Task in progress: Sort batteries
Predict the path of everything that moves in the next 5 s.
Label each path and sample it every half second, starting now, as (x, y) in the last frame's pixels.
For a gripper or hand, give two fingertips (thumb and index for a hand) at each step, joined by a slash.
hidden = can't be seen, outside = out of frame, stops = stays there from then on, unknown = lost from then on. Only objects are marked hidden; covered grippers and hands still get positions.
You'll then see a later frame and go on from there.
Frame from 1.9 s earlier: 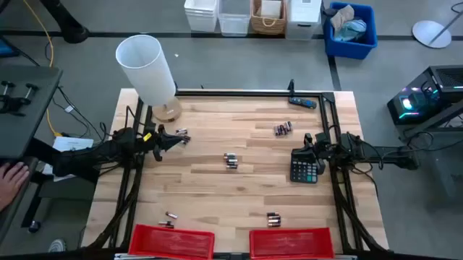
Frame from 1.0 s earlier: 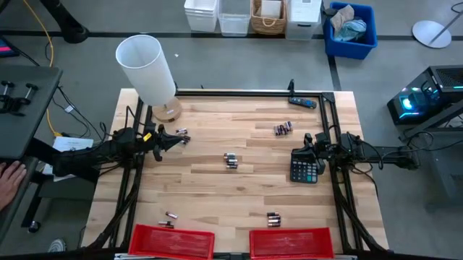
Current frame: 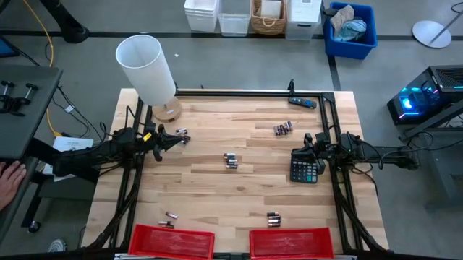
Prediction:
human hand: (0, 169)/(6, 162) (0, 169)/(6, 162) (0, 178)/(6, 171) (0, 193)/(7, 186) (0, 205)/(7, 198) outside outside outside outside outside outside
robot's right gripper: (291, 154)/(291, 154) (291, 154)/(291, 154) (291, 154)/(291, 154) (291, 154)/(291, 154) (291, 154)/(291, 154) (291, 154)/(291, 154) (291, 154)/(291, 154) (291, 154)/(291, 154) (291, 154)/(291, 154) (291, 151)/(291, 151) (308, 104)/(308, 104)

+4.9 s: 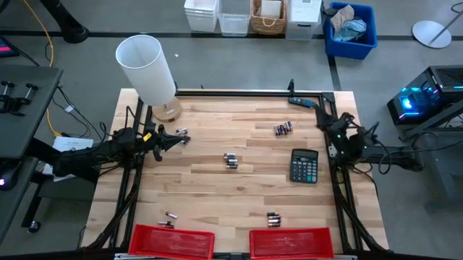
robot's right gripper: (315, 105)/(315, 105) (296, 115)/(298, 115) (290, 125)/(295, 126) (290, 126)/(296, 126) (294, 129)/(299, 129) (293, 124)/(295, 124) (293, 112)/(294, 112) (291, 166)/(291, 165) (300, 237)/(300, 235) (301, 251)/(300, 247) (292, 238)/(292, 230)

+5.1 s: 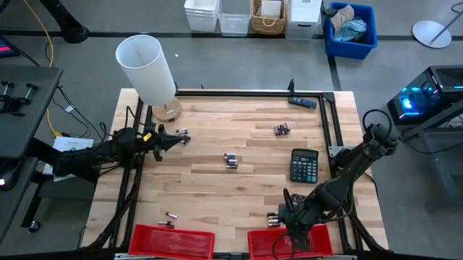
red plastic tray: (289, 242) (289, 242) (289, 237) (287, 232) (286, 228) stops
black and copper battery: (273, 214) (273, 214) hidden hidden (271, 190) (269, 166) (268, 149) hidden hidden hidden hidden
silver and black battery: (274, 217) (274, 217) hidden hidden (273, 199) (272, 179) (271, 161) (269, 145) (268, 132) (267, 124) (266, 121)
silver and black battery: (274, 222) (274, 222) hidden hidden hidden (272, 184) (271, 166) (270, 150) (269, 135) (270, 126) (270, 125)
silver and black battery: (274, 225) (274, 225) hidden hidden hidden (272, 188) (271, 172) (270, 156) (269, 141) (269, 132) (269, 128)
robot's right gripper: (289, 234)/(289, 226) (287, 231)/(286, 223) (283, 226)/(283, 224) (282, 222)/(282, 222) (281, 217)/(281, 216) (280, 220)/(280, 212) (283, 213)/(284, 201) (267, 145)/(274, 139) (264, 121)/(271, 118) stops

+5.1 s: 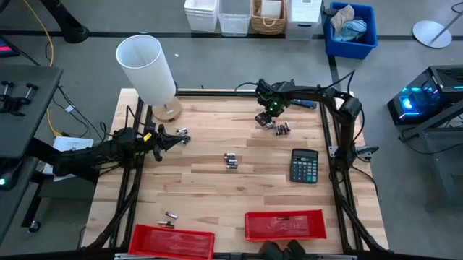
silver and black battery: (287, 127) (287, 127) (287, 127) (287, 127) (287, 127) (290, 128) (292, 128) (286, 127) (239, 174) (200, 222) (196, 246)
robot's right gripper: (265, 120)/(272, 116) (273, 125)/(279, 120) (283, 120)/(291, 116) (286, 120)/(294, 119) (283, 121)/(291, 119) (286, 125)/(291, 124) (290, 125)/(292, 125) (291, 119)/(292, 119) (229, 173)/(230, 172) (188, 218)/(188, 217) (191, 243)/(193, 238)

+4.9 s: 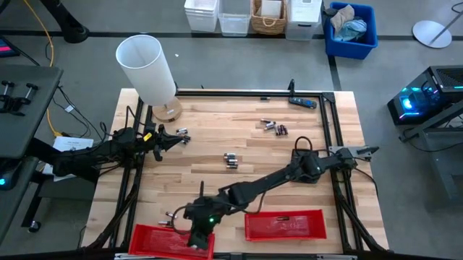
silver and black battery: (195, 245) (201, 249) stops
black and copper battery: (284, 129) (284, 129) (284, 129) (284, 129) (284, 129) (285, 130) (285, 135) (284, 154) hidden hidden (279, 235)
robot's right gripper: (188, 243)/(188, 241) (212, 214)/(212, 204) (258, 133)/(263, 125) (284, 122)/(293, 120) (284, 127)/(292, 124) (285, 131)/(291, 129) (289, 133)/(290, 132) (283, 174)/(283, 173) (296, 233)/(296, 232) (268, 217)/(269, 208) (234, 160)/(234, 151)

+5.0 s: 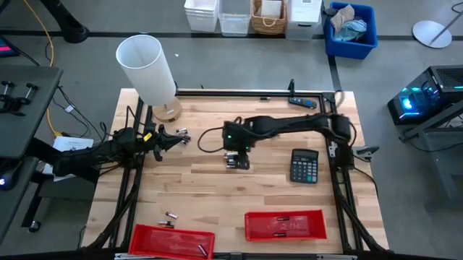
black and copper battery: (229, 155) hidden hidden (229, 155) hidden hidden hidden (229, 148) (229, 144) (229, 140) (229, 136)
black and copper battery: (230, 157) hidden hidden (230, 157) hidden (229, 155) hidden hidden hidden (187, 236) (187, 236)
black and copper battery: (231, 167) (231, 167) (231, 167) (231, 167) (232, 170) (232, 174) (232, 177) (232, 174) stops
robot's right gripper: (234, 160)/(234, 151) (232, 164)/(231, 155) (231, 160)/(230, 154) (229, 156)/(228, 151) (229, 157)/(228, 152) (225, 143)/(225, 142) (208, 191)/(208, 190) (205, 241)/(204, 239) (195, 244)/(194, 234) (224, 170)/(225, 157) (264, 129)/(269, 122)

